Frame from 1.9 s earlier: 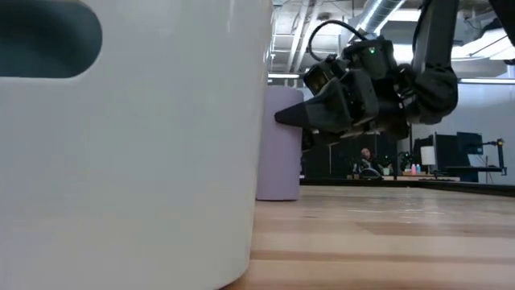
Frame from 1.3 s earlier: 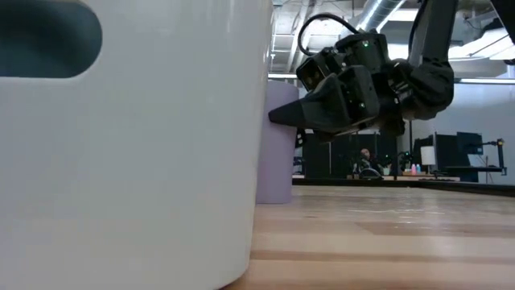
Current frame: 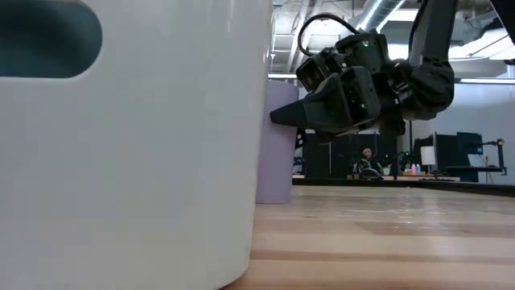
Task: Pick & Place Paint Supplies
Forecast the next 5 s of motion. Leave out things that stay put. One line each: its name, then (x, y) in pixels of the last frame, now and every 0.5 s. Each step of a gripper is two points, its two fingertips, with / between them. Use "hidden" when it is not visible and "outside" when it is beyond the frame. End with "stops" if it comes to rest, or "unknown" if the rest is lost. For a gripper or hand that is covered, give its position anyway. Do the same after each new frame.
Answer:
robot's left gripper: (225, 125)/(222, 110) (225, 125)/(221, 110) (224, 126)/(220, 111) (218, 133)/(214, 118) (211, 103)/(203, 84) (193, 94)/(182, 71) (195, 87)/(184, 63) (194, 85)/(183, 60) stops
robot's right gripper: (270, 118)/(248, 137) (268, 112)/(247, 132) (268, 120)/(251, 140) (317, 110)/(295, 130) (346, 89)/(330, 116) (384, 19)/(352, 57) outside outside/(375, 15) (398, 27)/(397, 27) (416, 39)/(415, 39) (419, 50)/(419, 50)

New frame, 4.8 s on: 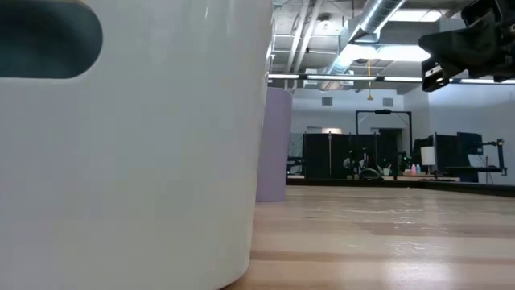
robot's left gripper: (195, 84)/(184, 60) (193, 81)/(180, 55) (192, 78)/(185, 63) (185, 60)/(185, 60) (147, 48)/(147, 48) (149, 54)/(149, 54) (130, 47)/(130, 47) stops
robot's right gripper: (419, 42)/(419, 42) (417, 55)/(417, 55) (410, 67)/(410, 67) stops

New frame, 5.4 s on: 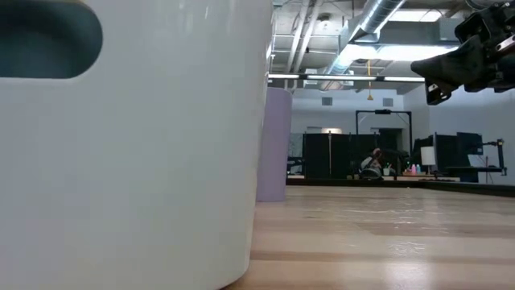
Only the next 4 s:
robot's left gripper: (132, 48)/(132, 48) (132, 48)/(132, 48) (132, 48)/(132, 48) (137, 82)/(137, 82) (137, 104)/(136, 104) (137, 103)/(137, 103) (137, 102)/(137, 102) (138, 100)/(138, 100) (139, 98)/(138, 98)

